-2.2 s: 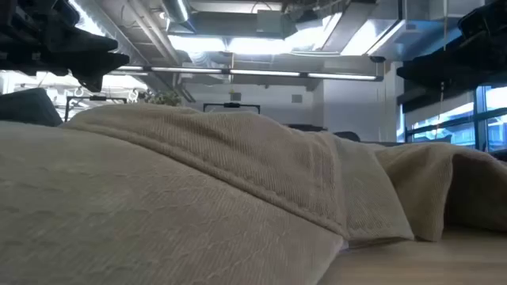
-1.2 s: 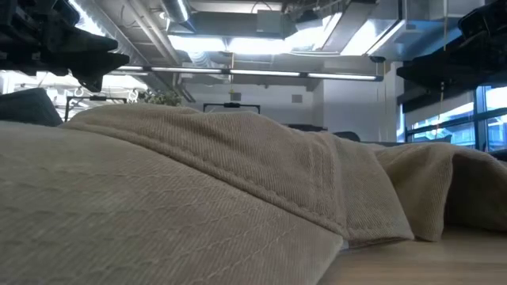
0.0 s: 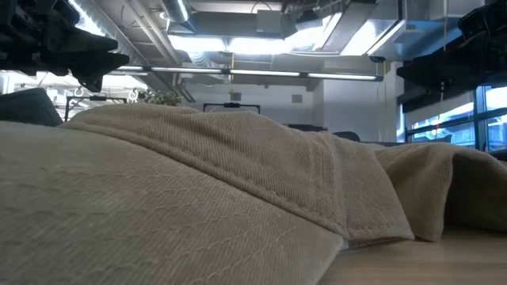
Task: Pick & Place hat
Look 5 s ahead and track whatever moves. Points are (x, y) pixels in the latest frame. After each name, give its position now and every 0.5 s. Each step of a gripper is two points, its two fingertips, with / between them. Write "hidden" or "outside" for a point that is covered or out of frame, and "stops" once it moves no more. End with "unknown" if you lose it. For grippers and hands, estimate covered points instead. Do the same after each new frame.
robot's right gripper: (412, 63)/(397, 71) (412, 63)/(397, 71) (412, 63)/(397, 71) (412, 63)/(397, 71) (412, 57)/(397, 74) (410, 57)/(396, 77) (408, 35)/(395, 55) outside/(386, 2) outside/(482, 25) outside outside

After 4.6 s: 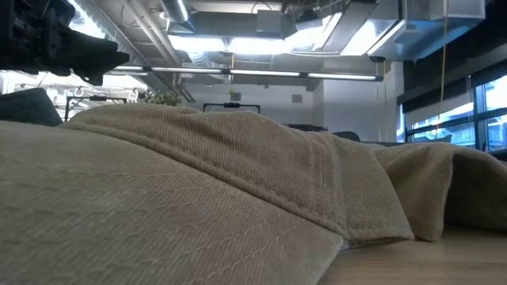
dark gray cap: (502, 160) (502, 160) (502, 160) (502, 159) (502, 158) (488, 149) (415, 107) (342, 65) (333, 56) (373, 86) (405, 113)
beige cap: (438, 188) (438, 188) (438, 188) (438, 188) (438, 188) (437, 188) (433, 187) (429, 186) stops
robot's right gripper: outside outside outside outside outside outside outside outside/(367, 1) (342, 15)/(344, 17) (375, 47)/(378, 48) (409, 92)/(412, 91)

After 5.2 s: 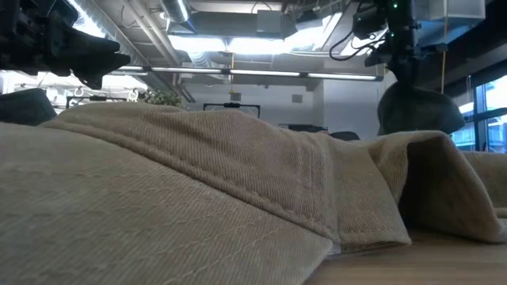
dark gray cap: (416, 123) (411, 125) (413, 133) stops
robot's right gripper: (405, 92)/(408, 92) (398, 97)/(401, 97) (401, 112)/(405, 110) (399, 112)/(404, 111) (391, 107)/(404, 103) (352, 74)/(362, 72) (323, 87)/(330, 86) (373, 107)/(376, 109) (475, 129)/(451, 143) (473, 173)/(454, 180) (474, 217)/(453, 213)

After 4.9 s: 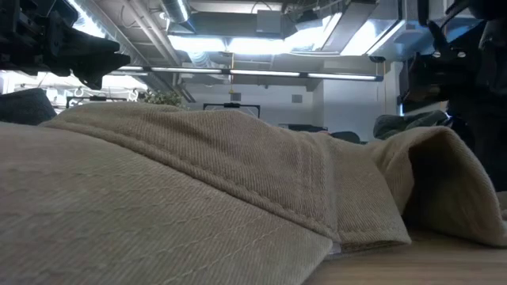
robot's right gripper: (475, 212)/(455, 209) (464, 218)/(456, 216) (450, 205)/(449, 204) (404, 190)/(403, 189) (374, 157)/(373, 155) (383, 154)/(369, 137) (440, 120)/(435, 118) (480, 138)/(476, 136) (496, 118)/(493, 138) (503, 118)/(498, 137) (491, 144)/(503, 174)

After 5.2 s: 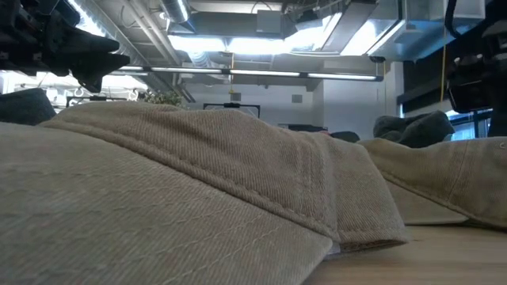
beige cap: (434, 182) (434, 182) (434, 182) (434, 182) (434, 178) (422, 157) (376, 121) (329, 85) (314, 98) (302, 116) (297, 116)
robot's right gripper: (492, 157)/(503, 184) (490, 190)/outside (481, 209)/(505, 227) (443, 203)/(450, 210) (456, 204)/(459, 205) (421, 124)/(421, 124) (351, 33)/(352, 33) (330, 38)/(330, 38) (323, 70)/(324, 70) (308, 103)/(308, 103) (297, 99)/(297, 99)

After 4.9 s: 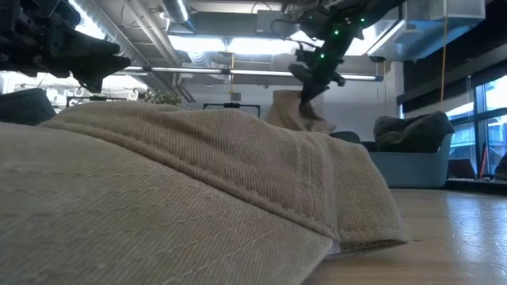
beige cap: (298, 120) (295, 102) (292, 85) (289, 86) (287, 82) (287, 59) (287, 38) (282, 29) (279, 22) stops
robot's left gripper: (130, 63)/(120, 52) (130, 63)/(120, 52) (130, 63)/(120, 52) (126, 6)/outside (193, 17)/(194, 3) (250, 50)/(257, 43) (258, 61)/(267, 56) (262, 60)/(272, 54) (268, 46)/(278, 38) (270, 42)/(280, 35) (268, 42)/(278, 33)
robot's right gripper: (302, 103)/(302, 103) (287, 69)/(287, 70) (301, 63)/(301, 64) (301, 65)/(302, 66) (297, 61)/(297, 61) (296, 44)/(297, 45) (297, 15)/(297, 16) (293, 6)/(293, 7) outside outside outside

